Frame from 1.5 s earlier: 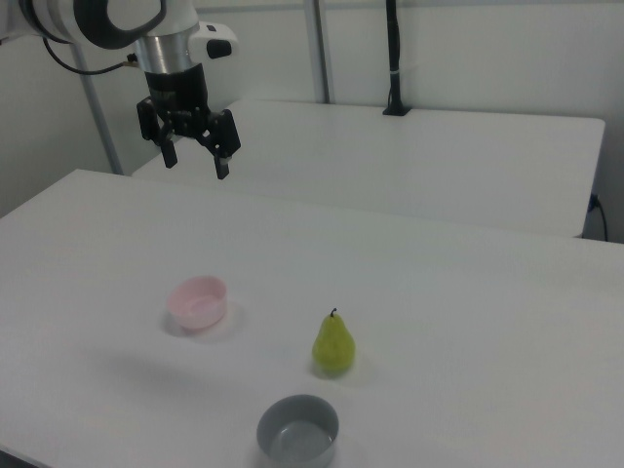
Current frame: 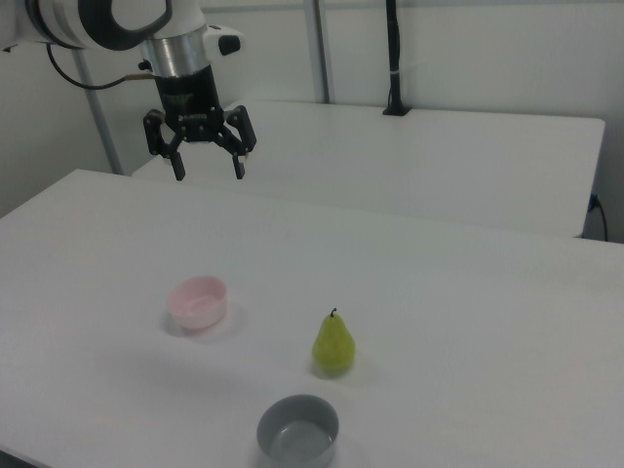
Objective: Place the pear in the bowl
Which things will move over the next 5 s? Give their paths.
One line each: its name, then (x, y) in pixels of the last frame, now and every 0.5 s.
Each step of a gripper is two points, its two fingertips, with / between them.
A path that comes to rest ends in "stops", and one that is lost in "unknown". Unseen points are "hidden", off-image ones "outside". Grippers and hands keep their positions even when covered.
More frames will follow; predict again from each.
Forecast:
green pear: (333, 345) (333, 345) (333, 345) (333, 345) (333, 345) (330, 337) (321, 316) (311, 296) (285, 265) (235, 222) (195, 197)
gripper: (239, 177)/(185, 178) (281, 194)/(225, 195) (323, 255)/(270, 252) (346, 293)/(295, 288) (357, 327)/(308, 321) (354, 346)/(316, 340) (351, 345)/(320, 340) (340, 316)/(307, 311) (310, 262)/(276, 257) (267, 213)/(232, 210) (205, 195)/(173, 190)

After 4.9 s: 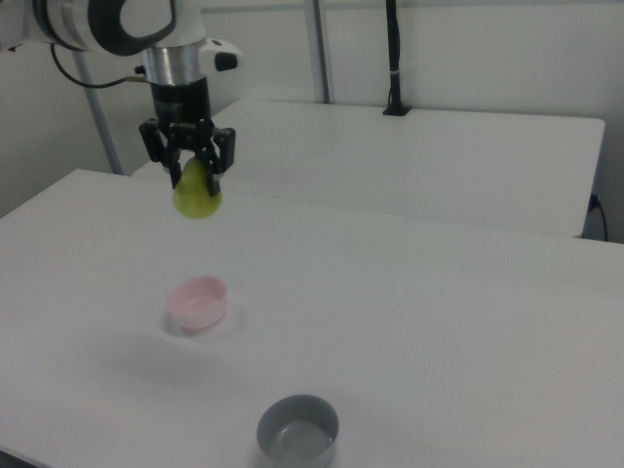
green pear: (197, 190) (190, 219) (183, 248) (184, 271) (189, 284) (192, 292) stops
gripper: (217, 193)/(184, 188) (191, 226)/(162, 221) (189, 255)/(161, 251) (197, 272)/(170, 268) (205, 288)/(178, 286) (213, 287)/(173, 284) (216, 275)/(175, 270) (209, 232)/(167, 225) (197, 208)/(155, 198) (223, 201)/(179, 190) (247, 185)/(200, 177)

